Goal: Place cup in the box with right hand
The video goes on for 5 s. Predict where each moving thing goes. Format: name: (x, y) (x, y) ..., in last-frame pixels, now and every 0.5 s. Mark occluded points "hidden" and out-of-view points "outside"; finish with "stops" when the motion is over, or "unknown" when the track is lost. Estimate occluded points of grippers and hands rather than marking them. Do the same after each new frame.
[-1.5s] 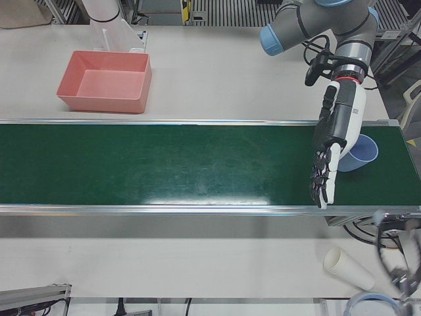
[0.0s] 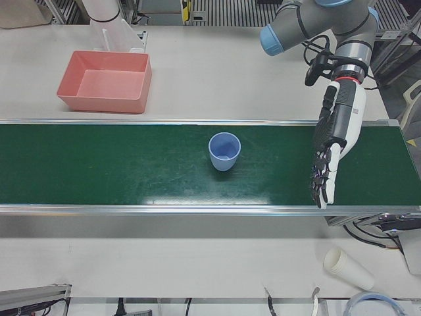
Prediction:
blue plastic cup: (224, 151) (180, 151) (137, 151) (92, 151) (50, 150) hidden hidden hidden hidden hidden hidden

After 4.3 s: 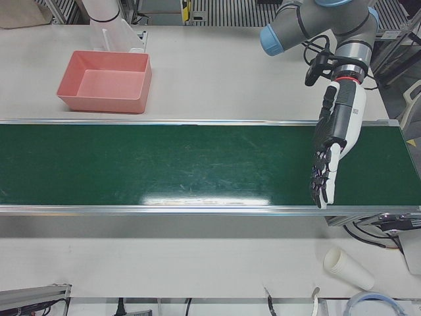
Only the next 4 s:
blue plastic cup: hidden hidden hidden (47, 47) (53, 55) (64, 70) (75, 84) (79, 90) (79, 90)

